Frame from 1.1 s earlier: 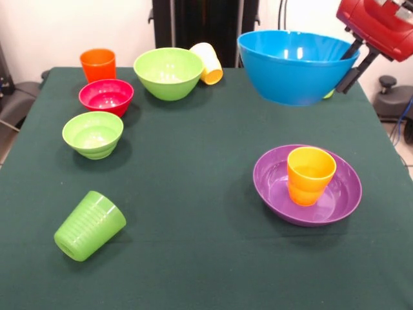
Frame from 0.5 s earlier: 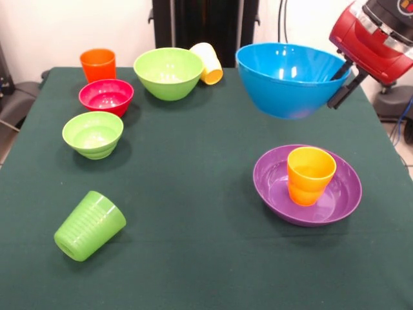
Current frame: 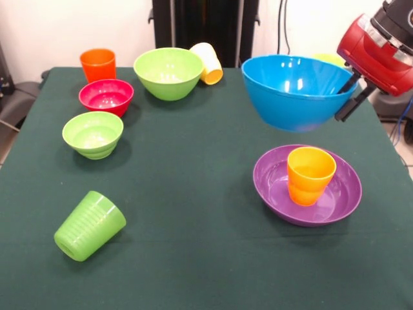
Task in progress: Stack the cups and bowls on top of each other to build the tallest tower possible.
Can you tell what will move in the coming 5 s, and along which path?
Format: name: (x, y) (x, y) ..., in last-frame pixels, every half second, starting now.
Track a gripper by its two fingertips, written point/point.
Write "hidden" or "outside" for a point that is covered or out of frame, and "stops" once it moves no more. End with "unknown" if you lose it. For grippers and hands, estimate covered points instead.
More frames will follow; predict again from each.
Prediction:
large blue bowl: (299, 92) (307, 102) (316, 104) (319, 109) (319, 117) (315, 122) (307, 126) (307, 129) (313, 130) (315, 127) (312, 125)
gripper: (331, 112)/(331, 112) (340, 123)/(340, 123) (352, 125)/(352, 125) (353, 130)/(353, 130) (354, 140)/(354, 140) (347, 144)/(347, 144) (339, 149)/(339, 149) (337, 153)/(337, 153) (344, 153)/(344, 153) (347, 150)/(347, 150) (342, 148)/(342, 148)

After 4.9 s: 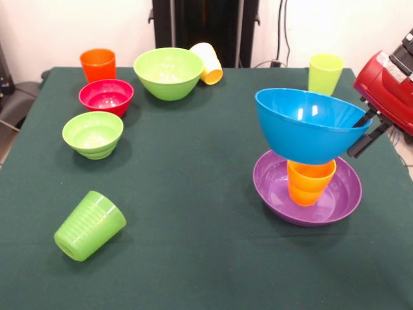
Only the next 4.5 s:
large blue bowl: (312, 125) (312, 122) (318, 113) (324, 109) (320, 107) (317, 107) (313, 109) (308, 111) (303, 113) (299, 116)
gripper: (343, 148)/(343, 148) (342, 145)/(342, 145) (348, 137)/(348, 137) (353, 133)/(353, 133) (349, 132)/(349, 132) (345, 133)/(345, 133) (340, 134)/(340, 134) (333, 138)/(333, 138) (328, 139)/(328, 139) (321, 143)/(321, 143)

